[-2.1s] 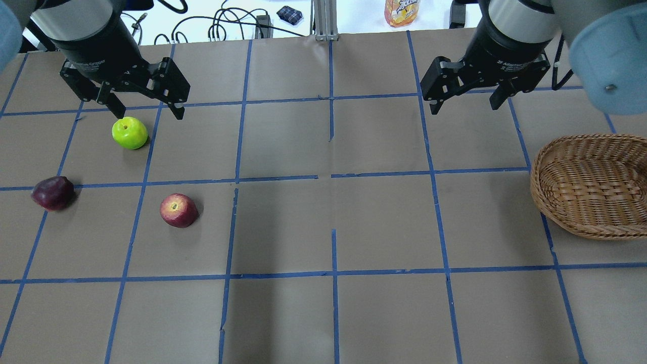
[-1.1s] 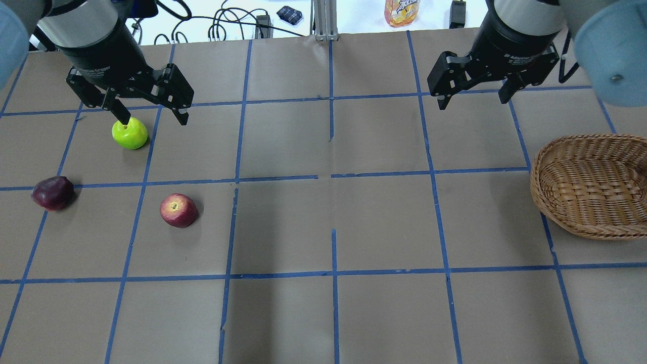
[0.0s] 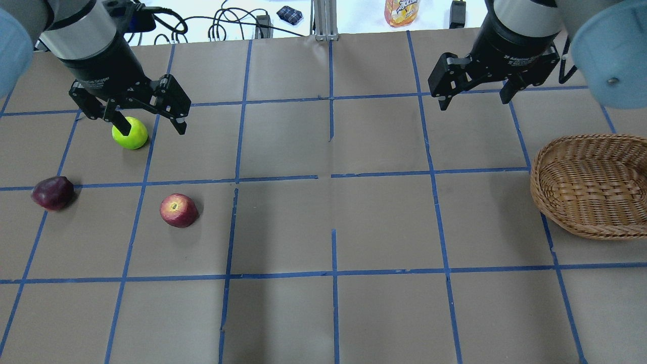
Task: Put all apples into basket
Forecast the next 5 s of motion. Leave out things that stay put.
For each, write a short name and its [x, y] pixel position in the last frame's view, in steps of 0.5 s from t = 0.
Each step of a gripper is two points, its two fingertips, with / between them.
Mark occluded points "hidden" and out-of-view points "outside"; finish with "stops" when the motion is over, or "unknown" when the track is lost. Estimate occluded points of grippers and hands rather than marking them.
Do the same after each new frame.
red apple: [179, 210] [179, 210] [179, 210] [177, 210] [179, 207] [243, 198] [321, 187] [335, 187] stops
robot's left gripper: [132, 132]/[182, 130] [142, 164]/[184, 160] [153, 187]/[190, 185] [160, 211]/[194, 207] [166, 211]/[195, 208] [235, 190]/[266, 190] [311, 190]/[340, 184] [318, 183]/[352, 175] [256, 159]/[292, 154] [133, 147]/[169, 153] [58, 141]/[90, 153]
robot's right gripper: [444, 105]/[500, 100] [444, 105]/[500, 100] [444, 105]/[500, 100] [444, 105]/[500, 100] [443, 105]/[500, 100] [443, 105]/[500, 100] [443, 105]/[500, 100] [444, 105]/[500, 100] [430, 113]/[484, 110] [354, 143]/[398, 146] [324, 177]/[362, 179]

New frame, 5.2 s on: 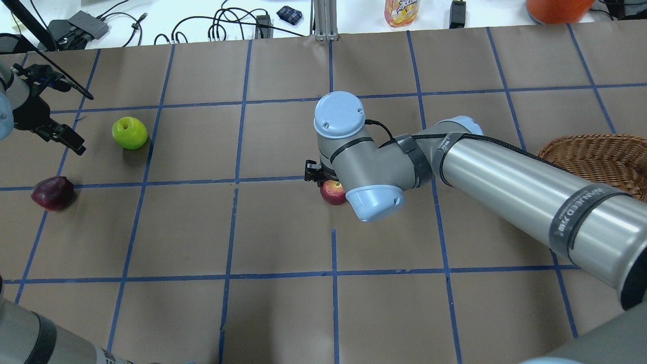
red apple: [336, 187] [341, 184] [369, 158] [477, 160] [586, 161] [626, 169] [639, 176] [639, 176] [639, 176] [639, 176] hidden
dark purple-red apple: [54, 193] [54, 193] [54, 193] [54, 180] [54, 168] [114, 142] [205, 124] [294, 134] [325, 148] [332, 152] [336, 149]
robot's left gripper: [50, 140]/[81, 152] [35, 163]/[64, 172] [41, 182]/[68, 189] [44, 195]/[70, 201] [43, 179]/[66, 186] [101, 136]/[128, 143] [194, 121]/[226, 125] [284, 139]/[317, 137] [316, 152]/[346, 148] [309, 150]/[344, 144] [241, 124]/[278, 119]
robot's right gripper: [323, 183]/[359, 185] [325, 184]/[355, 185] [354, 155]/[386, 154] [465, 135]/[500, 133] [576, 157]/[610, 151] [633, 174]/outside [639, 178]/outside [625, 162]/outside [543, 143]/[584, 137] [462, 145]/[504, 144] [410, 150]/[451, 153]

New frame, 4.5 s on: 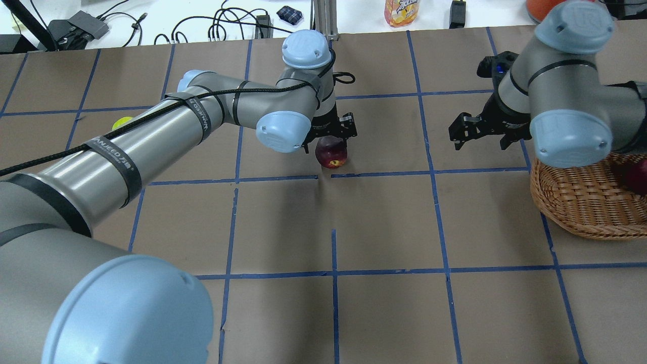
dark purple-red apple: [332, 152] [337, 149] [336, 149] [335, 150] [342, 146] [352, 139] [370, 134] [491, 143] [607, 154] [620, 166] [620, 173]
green apple: [129, 132] [129, 132] [129, 132] [129, 132] [129, 133] [129, 133] [128, 133] [126, 126] [128, 118] [198, 129] [273, 148]
robot's left gripper: [308, 150]/[343, 144] [238, 124]/[274, 118] [133, 115]/[168, 113] [104, 98]/[136, 102] [117, 110]/[147, 113] [120, 124]/[149, 126] [118, 136]/[147, 136] [118, 140]/[147, 140] [118, 125]/[147, 126] [208, 121]/[239, 120] [291, 153]/[325, 150]
robot's right gripper: [461, 145]/[503, 145] [408, 149]/[449, 153] [347, 141]/[385, 143] [326, 140]/[362, 141] [319, 148]/[353, 149] [319, 153]/[349, 153] [354, 132]/[386, 133] [482, 125]/[520, 124] [586, 155]/[623, 151] [614, 174]/outside [613, 171]/outside

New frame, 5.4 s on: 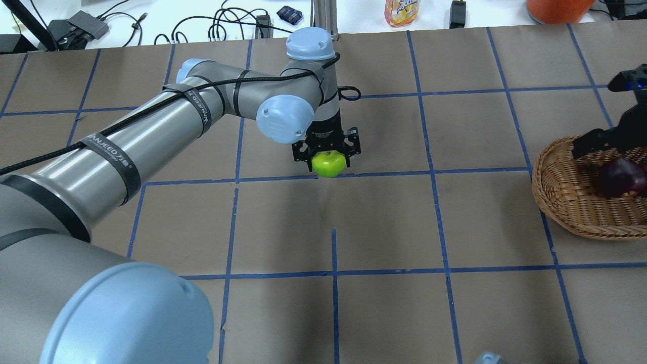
green apple: [329, 162] [332, 161] [335, 160] [335, 160] [335, 160] [335, 161] [340, 149] [407, 151] [489, 157] [571, 162] [599, 170]
robot's left gripper: [313, 169]/[346, 164] [319, 166]/[353, 159] [276, 139]/[313, 132] [210, 120]/[253, 118] [155, 119]/[206, 121] [137, 118]/[190, 117] stops
robot's right gripper: [578, 154]/[620, 149] [483, 148]/[525, 149] [426, 152]/[467, 157] [356, 152]/[395, 159] [324, 156]/[360, 163] [321, 158]/[355, 164] [325, 154]/[356, 158] [378, 121]/[414, 124] [482, 135]/[519, 129] [568, 158]/[606, 150] [585, 174]/[622, 167]

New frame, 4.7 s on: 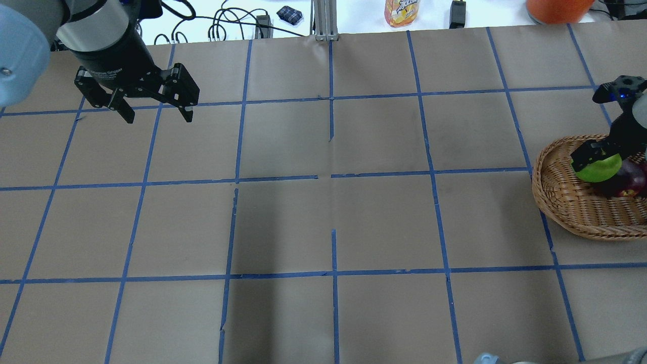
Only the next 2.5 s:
green apple: [597, 164] [598, 173] [586, 181] stops
robot's right gripper: [578, 166]/[615, 158] [585, 175]/[624, 168] [592, 162]/[633, 155] [632, 118]/outside [606, 102]/outside [482, 99]/[540, 102]

